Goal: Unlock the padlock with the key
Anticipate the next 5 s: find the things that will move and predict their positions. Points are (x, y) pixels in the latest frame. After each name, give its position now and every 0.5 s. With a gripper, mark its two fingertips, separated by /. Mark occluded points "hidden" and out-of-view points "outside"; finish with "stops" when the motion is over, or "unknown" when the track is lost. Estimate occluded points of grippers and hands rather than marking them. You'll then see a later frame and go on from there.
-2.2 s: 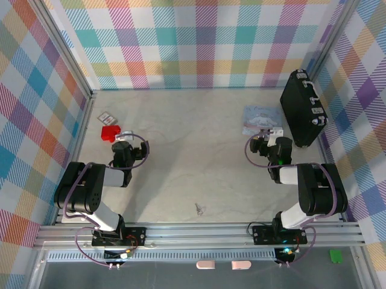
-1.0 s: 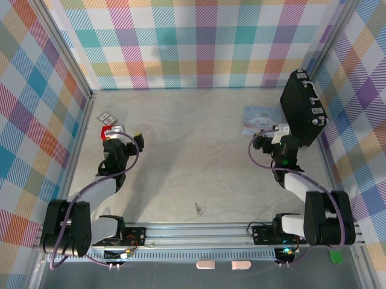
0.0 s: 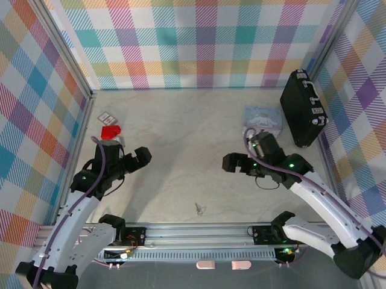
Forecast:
small silver keys on a ring: (199, 210) (199, 210) (199, 210) (199, 210) hidden hidden hidden (190, 163) (180, 163) stops
robot's left gripper: (128, 163)/(147, 154) (132, 176)/(150, 166) (131, 177)/(149, 167) (131, 177)/(150, 168) (131, 177)/(149, 167) (131, 177)/(149, 168) (140, 173)/(157, 164) (157, 157)/(169, 153) (172, 158)/(181, 156) stops
robot's right gripper: (225, 164)/(245, 166) (207, 197)/(223, 199) (199, 208)/(208, 210) (197, 212)/(202, 213) (196, 212)/(200, 213) (198, 211)/(198, 211) (197, 195)/(197, 195) (189, 167)/(189, 167) (180, 168)/(180, 168) (179, 169)/(179, 169) (177, 169)/(177, 169)

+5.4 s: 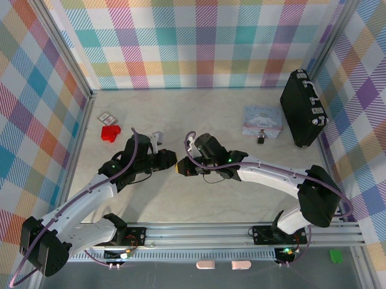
small silver keys on a ring: (177, 164) (176, 164) (172, 157) (177, 153) (179, 150) stops
robot's left gripper: (175, 158)/(177, 157) (174, 156)/(174, 156) (169, 152)/(170, 152) (173, 147)/(173, 147) (177, 144)/(177, 144) (175, 144)/(175, 144) (175, 144)/(175, 144) (175, 144)/(175, 144) (174, 144)/(174, 144) (175, 143)/(175, 143) (177, 143)/(177, 143)
robot's right gripper: (177, 169)/(177, 169) (177, 168)/(179, 167) (188, 160)/(195, 162) (178, 151)/(183, 154) (177, 152)/(180, 154) (179, 151)/(180, 152) (180, 151)/(181, 152) (180, 150)/(181, 151) stops

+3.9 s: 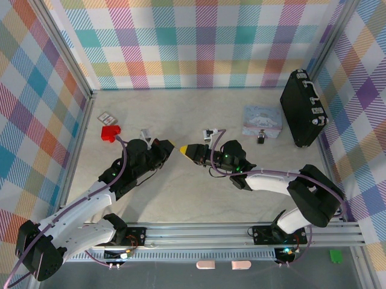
small silver keys on a ring: (178, 149) (179, 148) (180, 148) (184, 147) (213, 145) (265, 151) (272, 158) (278, 165) (280, 168) (274, 166) (264, 162)
light blue cartoon tin box: (262, 122) (262, 122) (262, 122) (262, 122) (262, 122) (262, 122) (262, 122) (262, 122) (262, 122) (250, 122) (230, 122)
robot's left gripper: (174, 144)/(174, 144) (174, 143)/(175, 143) (176, 142)/(176, 142) (177, 143)/(177, 143) (172, 143)/(184, 135) (220, 137)/(235, 136) (246, 142)/(258, 143) (252, 140)/(262, 140) (257, 138)/(264, 138) (259, 137)/(262, 137) (244, 136)/(245, 136)
robot's right gripper: (181, 149)/(181, 150) (181, 148)/(182, 149) (181, 147)/(181, 148) (181, 147)/(181, 147) (218, 139)/(218, 139) (274, 150)/(275, 150) (292, 160)/(292, 160) (286, 165)/(287, 165) (282, 168)/(282, 168) (281, 168)/(282, 168) (274, 165)/(274, 165)

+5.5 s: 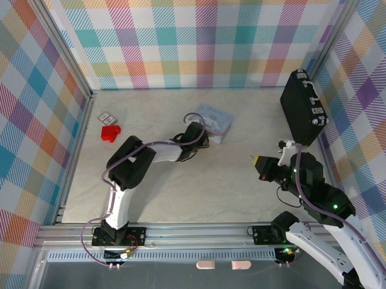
small silver keys on a ring: (254, 158) (248, 161) (243, 164) (237, 167) (236, 168) (235, 170) (234, 171) (233, 174) (232, 178) (228, 180) (223, 177)
light blue cartoon tin box: (210, 123) (206, 130) (202, 138) (197, 145) (196, 147) (196, 148) (196, 148) stops
robot's left gripper: (203, 138)/(205, 137) (176, 152)/(178, 151) (186, 168)/(188, 168) (199, 165)/(201, 164) (193, 171)/(200, 170) (190, 170)/(202, 171) (190, 167)/(200, 168) (195, 166)/(202, 166) (198, 166)/(201, 166) (199, 165)/(201, 165) (201, 165)/(203, 165)
robot's right gripper: (255, 157)/(256, 157) (241, 157)/(242, 157) (237, 157)/(238, 157) (237, 166)/(238, 166) (236, 167)/(236, 167) (236, 167)/(236, 168) (235, 171)/(235, 171) (234, 174)/(234, 174) (232, 177)/(232, 177) (228, 180)/(229, 181) (224, 176)/(225, 176)

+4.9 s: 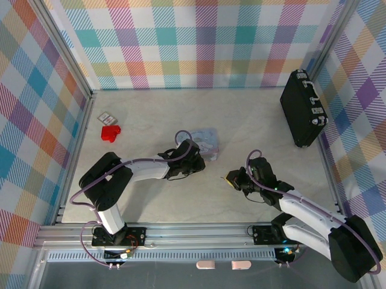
small silver keys on a ring: (224, 178) (220, 172) (215, 166) (211, 161) (208, 156) (204, 153) (203, 150) stops
small black padlock: hidden hidden (201, 155) (200, 153) (199, 150) (196, 147) stops
light blue cartoon tin box: (197, 146) (197, 143) (196, 141) (195, 138) (193, 135) (189, 132) (187, 130) stops
robot's left gripper: (200, 165)/(202, 164) (202, 164)/(203, 163) (201, 158)/(202, 156) (199, 151)/(200, 149) (198, 150)/(199, 148) (194, 146)/(194, 145) stops
robot's right gripper: (225, 177)/(226, 178) (222, 173)/(222, 173) (217, 167)/(217, 167) (212, 160)/(212, 160) (211, 156)/(211, 156) (206, 152)/(206, 152) (206, 149)/(206, 149) (205, 148)/(205, 148) stops

